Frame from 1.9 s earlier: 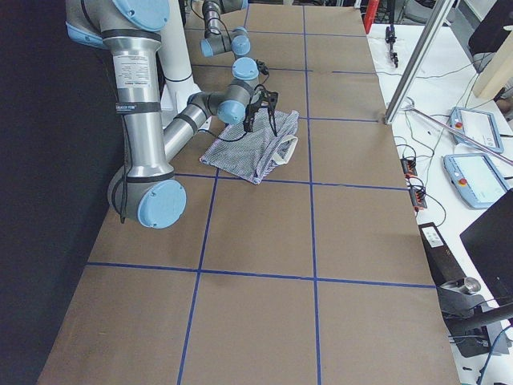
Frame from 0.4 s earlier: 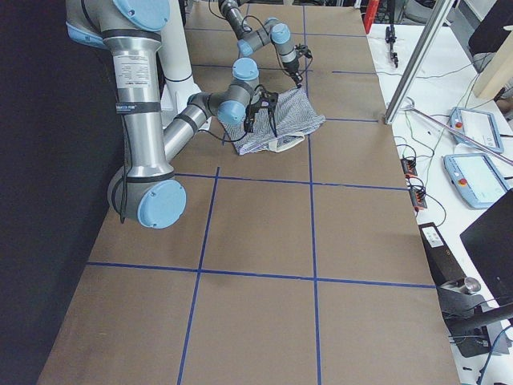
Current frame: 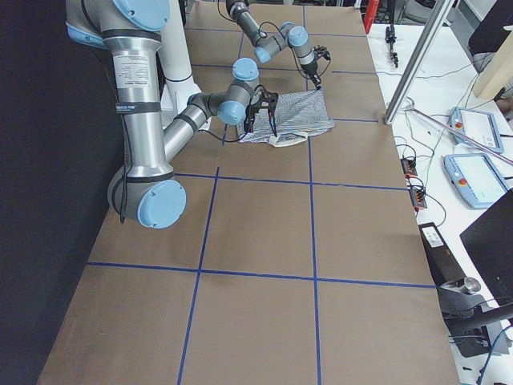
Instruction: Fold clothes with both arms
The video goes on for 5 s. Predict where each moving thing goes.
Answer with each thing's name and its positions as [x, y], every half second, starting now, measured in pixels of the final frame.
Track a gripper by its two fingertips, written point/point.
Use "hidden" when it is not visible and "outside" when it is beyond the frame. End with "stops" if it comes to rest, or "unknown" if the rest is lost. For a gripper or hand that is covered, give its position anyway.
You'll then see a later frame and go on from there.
robot's left gripper: [318, 89]/[318, 89] [332, 94]/[333, 95] [336, 92]/[338, 96] [328, 81]/[330, 89] [310, 64]/[312, 72] [304, 59]/[305, 66] stops
robot's right gripper: [256, 113]/[251, 131] [256, 113]/[251, 131] [256, 113]/[251, 131] [265, 114]/[261, 131] [267, 110]/[265, 124] [255, 113]/[257, 125] [253, 119]/[255, 130] [252, 123]/[254, 134] [251, 125]/[253, 136] [252, 131]/[254, 141] [250, 133]/[253, 143]

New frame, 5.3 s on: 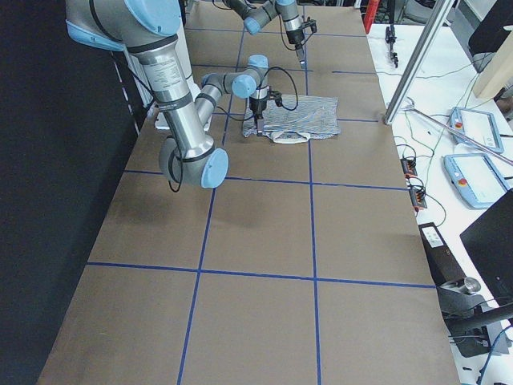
robot's right gripper: [256, 125]/[259, 136] [268, 120]/[271, 130] [268, 124]/[271, 134] [267, 127]/[270, 136] [267, 129]/[270, 138] [271, 136]/[274, 145] [272, 139]/[275, 148] [269, 124]/[273, 133] [264, 126]/[268, 134] [265, 130]/[270, 138] [267, 132]/[272, 140]

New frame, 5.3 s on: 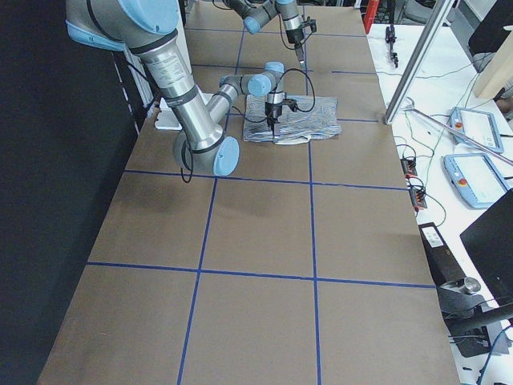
robot's left gripper: [302, 62]/[303, 68] [302, 62]/[303, 68] [302, 60]/[303, 67] [302, 59]/[304, 66] [301, 59]/[303, 66] [301, 59]/[303, 65] [301, 58]/[303, 65] [294, 62]/[297, 67] [269, 77]/[276, 85] [251, 87]/[259, 96] [247, 91]/[255, 99]
robot's right gripper: [273, 137]/[277, 145] [287, 148]/[293, 157] [307, 128]/[314, 136] [310, 120]/[317, 128] [308, 127]/[315, 134] [312, 134]/[320, 142] [331, 153]/[341, 162] [330, 133]/[339, 144] [315, 119]/[321, 133] [307, 115]/[310, 130] [306, 115]/[309, 130]

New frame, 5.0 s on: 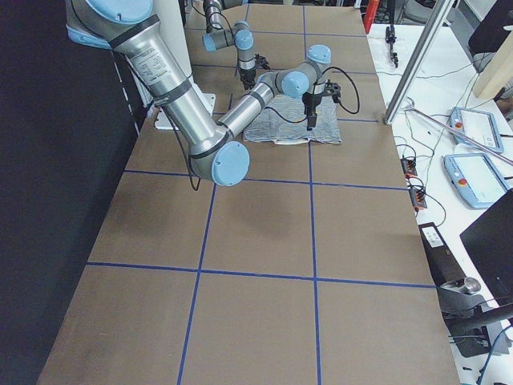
robot's right gripper: [306, 115]/[309, 130] [306, 116]/[309, 130] [306, 116]/[309, 131] [306, 117]/[309, 132] [297, 113]/[296, 128] [276, 109]/[266, 121] [263, 114]/[250, 123] [255, 120]/[241, 129] [255, 121]/[242, 129] stops

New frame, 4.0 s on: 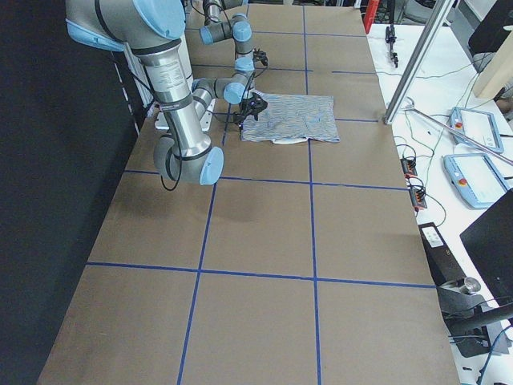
striped shirt: [289, 119] [289, 119] [289, 119] [289, 119] [288, 119] [284, 118] [279, 117] [278, 117] [278, 117] [281, 118] [289, 119]
robot's left gripper: [250, 91]/[250, 92] [250, 91]/[250, 91] [250, 91]/[250, 91] [250, 91]/[250, 91] [250, 91]/[250, 91] [246, 89]/[246, 89] [232, 85]/[232, 86] [232, 85]/[232, 86] [243, 87]/[243, 88] [253, 85]/[253, 85] [293, 79]/[294, 79]
robot's right gripper: [256, 121]/[242, 129] [256, 123]/[243, 131] [256, 125]/[243, 132] [252, 127]/[246, 130] [250, 126]/[249, 127] [246, 119]/[245, 119] [236, 115]/[236, 116] [237, 118]/[236, 119] [243, 118]/[242, 118] [250, 117]/[250, 118] [293, 115]/[292, 116]

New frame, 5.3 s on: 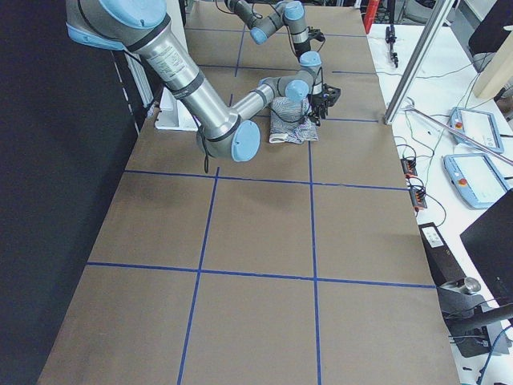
robot's left gripper: [307, 74]/[310, 77] [305, 69]/[312, 76] [310, 58]/[316, 65] [314, 44]/[319, 52] [314, 42]/[319, 50] [314, 42]/[319, 50] [314, 43]/[319, 50] [311, 48]/[317, 55] [299, 77]/[307, 83] [301, 95]/[310, 100] [304, 102]/[312, 107]
robot's right gripper: [321, 118]/[317, 124] [334, 116]/[327, 129] [317, 105]/[312, 117] [300, 107]/[298, 117] [302, 114]/[303, 124] [313, 122]/[315, 131] [331, 126]/[337, 135] [339, 121]/[345, 132] [351, 121]/[356, 136] [357, 133]/[363, 150] [358, 138]/[364, 155]

